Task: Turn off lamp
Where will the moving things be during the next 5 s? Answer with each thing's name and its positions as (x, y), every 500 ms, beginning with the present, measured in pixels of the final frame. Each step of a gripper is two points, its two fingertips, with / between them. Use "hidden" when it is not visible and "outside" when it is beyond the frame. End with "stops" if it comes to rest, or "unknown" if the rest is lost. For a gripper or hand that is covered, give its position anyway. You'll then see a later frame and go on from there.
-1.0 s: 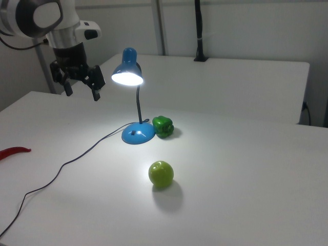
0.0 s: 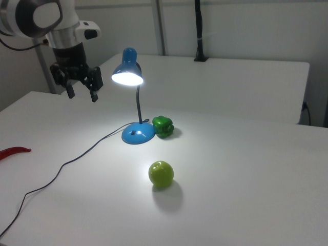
gripper: (95, 100)/(74, 97) (89, 102)/(83, 101) (87, 106)/(86, 106) (96, 116)/(95, 116) (107, 124)/(107, 124) (117, 125)/(117, 125) (128, 126)/(128, 126) (134, 130)/(134, 130) (133, 133)/(133, 133) stops

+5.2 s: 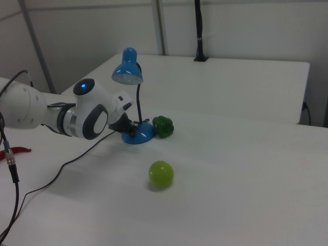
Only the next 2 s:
gripper: (134, 135)/(134, 135) (130, 139)/(130, 139) (113, 134)/(104, 133) (101, 115)/(77, 112) (90, 102)/(66, 97)

